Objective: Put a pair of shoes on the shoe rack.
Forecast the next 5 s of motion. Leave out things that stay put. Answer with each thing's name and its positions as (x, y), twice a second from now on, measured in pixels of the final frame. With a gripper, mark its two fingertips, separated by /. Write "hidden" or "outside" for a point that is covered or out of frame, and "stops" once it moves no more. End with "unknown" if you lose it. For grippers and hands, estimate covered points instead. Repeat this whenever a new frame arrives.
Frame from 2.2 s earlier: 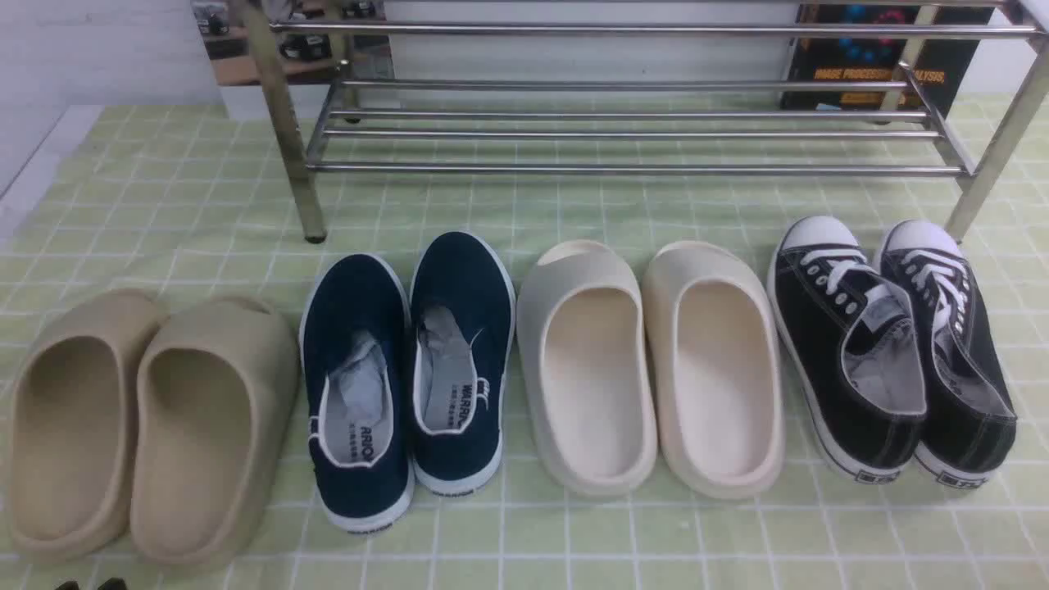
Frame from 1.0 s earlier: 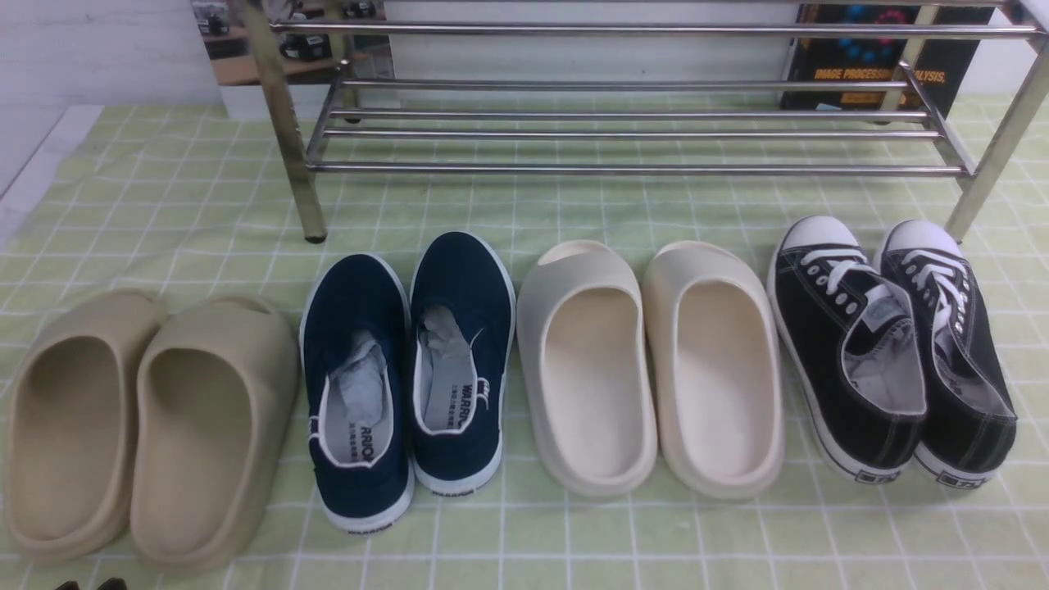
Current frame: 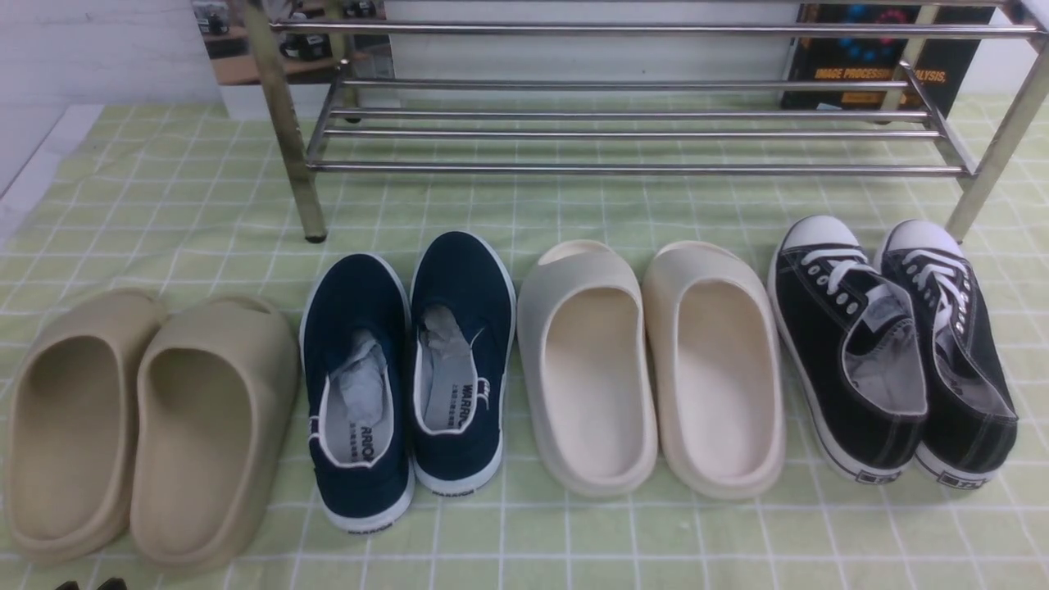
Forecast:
black lace-up sneaker: (849, 347) (849, 347) (857, 256) (842, 169) (761, 112) (780, 116) stops
black lace-up sneaker: (949, 351) (949, 351) (952, 353) (954, 356) (954, 356) (954, 356) (954, 356) (954, 356) (941, 295) (919, 194) (900, 128)
robot's right gripper: outside (838, 402)/(896, 391) (852, 395)/(855, 395) (813, 217)/(816, 216) (732, 174)/(735, 174) (758, 157)/(760, 157) (756, 109)/(811, 102) (916, 358)/(992, 349) (936, 396)/(944, 395) (939, 211)/(949, 210) (859, 146)/(867, 145)

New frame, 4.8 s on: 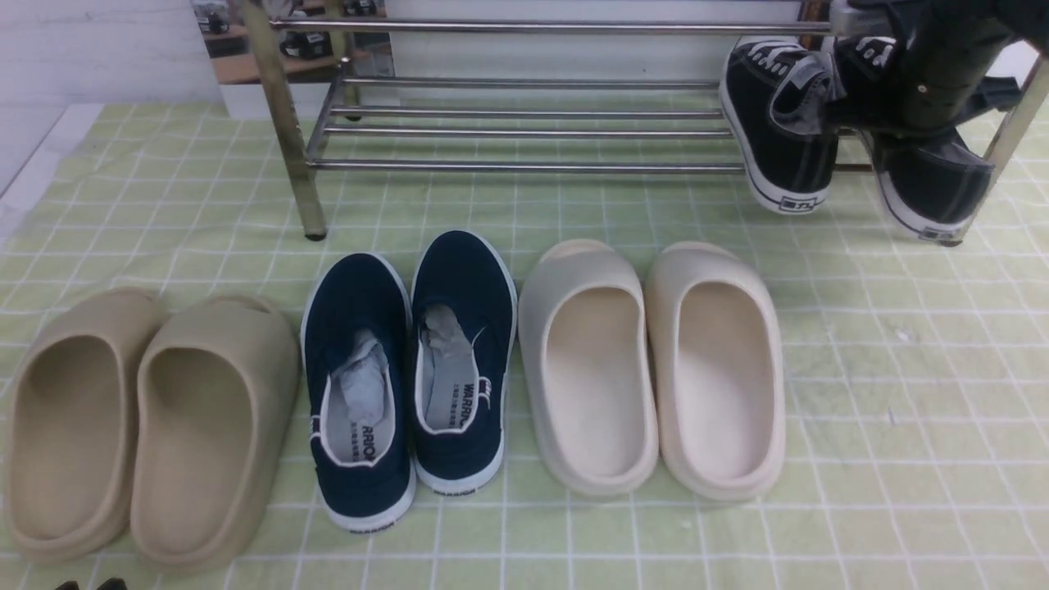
black lace-up sneaker: (906, 133) (890, 122) (880, 120) (886, 121) stops
robot's right gripper: (878, 163)/(886, 162) (839, 145)/(865, 141) (867, 138)/(926, 127) (904, 163)/(934, 151) (879, 143)/(945, 124) outside outside outside outside outside outside

